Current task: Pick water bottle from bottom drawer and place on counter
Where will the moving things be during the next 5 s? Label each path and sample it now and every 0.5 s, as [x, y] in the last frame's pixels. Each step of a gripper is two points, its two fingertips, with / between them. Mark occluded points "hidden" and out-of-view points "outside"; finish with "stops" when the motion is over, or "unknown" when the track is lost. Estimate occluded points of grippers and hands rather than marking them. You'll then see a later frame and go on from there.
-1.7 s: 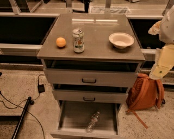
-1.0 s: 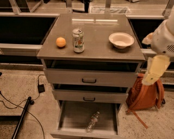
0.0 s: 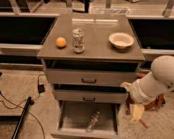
robot gripper: [121, 85]/[133, 122] [117, 88]/[127, 124] [112, 93]/[120, 127] [107, 98]/[113, 130] [105, 100]/[110, 130] [103, 102]/[107, 130] [102, 103]/[105, 129] [100, 103]/[105, 129] [98, 105]/[106, 128] [97, 106]/[107, 128] [96, 108]/[106, 129]

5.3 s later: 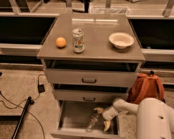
clear plastic water bottle: [93, 122] [93, 122] [93, 122] [93, 122] [93, 123] [94, 123] [95, 123] [95, 124] [97, 123] [100, 120] [105, 116]
robot gripper: [94, 109]/[105, 131] [93, 110]/[104, 130] [92, 112]/[102, 130] [91, 115]/[99, 130] [90, 117]/[97, 131] [89, 119]/[96, 131] [89, 121]/[95, 130] [90, 121]/[95, 130] [92, 120]/[96, 128] [96, 117]/[99, 125] [101, 112]/[103, 121]

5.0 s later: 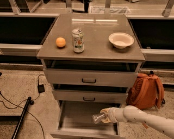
clear plastic water bottle: [105, 116] [105, 118] [107, 118] [109, 116] [114, 110] [114, 100] [110, 86] [111, 79] [112, 71] [114, 54] [114, 40]
robot gripper: [101, 112]/[103, 121] [101, 113]/[104, 123] [102, 114]/[105, 124] [105, 111]/[107, 122] [110, 105]/[112, 117] [109, 95]/[113, 107] [104, 80]/[110, 93] [106, 73]/[111, 86] [107, 66]/[112, 79] [109, 49]/[113, 62] [110, 34]/[112, 46]

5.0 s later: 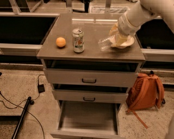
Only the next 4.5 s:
clear plastic water bottle: [114, 40] [112, 30] [106, 25] [103, 25] [99, 27] [96, 32] [94, 33] [94, 36] [94, 37] [94, 37]
robot gripper: [110, 34]/[112, 46] [108, 23]/[110, 36] [101, 19]/[104, 31] [99, 19]/[101, 30] [95, 21]/[97, 32] [90, 26]/[92, 37] [89, 25]/[91, 39] [91, 17]/[94, 44] [91, 16]/[96, 44] [92, 15]/[98, 44]

